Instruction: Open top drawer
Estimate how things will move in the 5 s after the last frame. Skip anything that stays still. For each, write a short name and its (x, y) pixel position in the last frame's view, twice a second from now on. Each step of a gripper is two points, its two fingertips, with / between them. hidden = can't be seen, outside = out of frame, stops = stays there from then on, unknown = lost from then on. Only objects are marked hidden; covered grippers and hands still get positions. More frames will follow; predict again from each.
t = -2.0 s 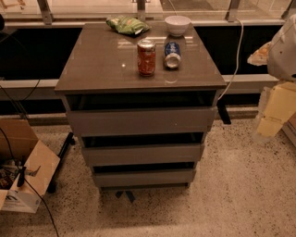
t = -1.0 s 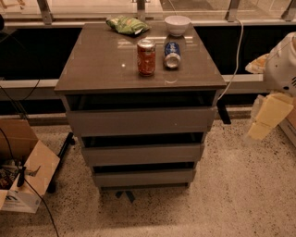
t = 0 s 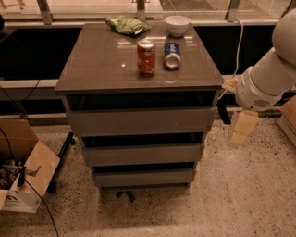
robot gripper with yellow fingers: (223, 86)/(234, 146) (222, 87)/(232, 146) (214, 90)/(223, 145) (206, 90)/(210, 143) (197, 92)/(198, 143) (190, 96)/(190, 145) (183, 101)/(181, 146) (183, 104)/(181, 147) (185, 106)/(182, 143) (187, 107)/(183, 139) (187, 110)/(183, 133)

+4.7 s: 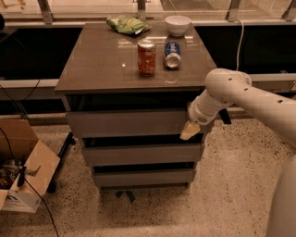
gray top drawer: (141, 117) (141, 117) (141, 118) (141, 119) (141, 119) (141, 120) (142, 120) (142, 124) (142, 125) stops
robot gripper with yellow fingers: (187, 107)/(183, 138) (187, 112)/(183, 130) (188, 114)/(184, 127) (188, 114)/(185, 125) (189, 113)/(187, 132) (191, 112)/(189, 141) (193, 111)/(191, 151) (193, 119)/(193, 140) (193, 122)/(193, 135) (193, 122)/(193, 134) (193, 125)/(194, 135)

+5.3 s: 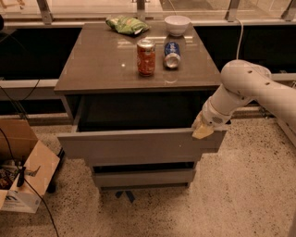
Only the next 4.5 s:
gray top drawer: (142, 128) (142, 128) (142, 128) (142, 128) (142, 128) (142, 130) (142, 135) (142, 137) (143, 140) (143, 142)
robot gripper with yellow fingers: (192, 127)/(194, 136) (194, 126)/(195, 141) (199, 120)/(200, 157) (201, 121)/(204, 159) (199, 124)/(200, 158) (198, 129)/(197, 155) (197, 138)/(197, 152) (199, 141)/(200, 153) (203, 145)/(205, 157) (205, 148)/(208, 160)

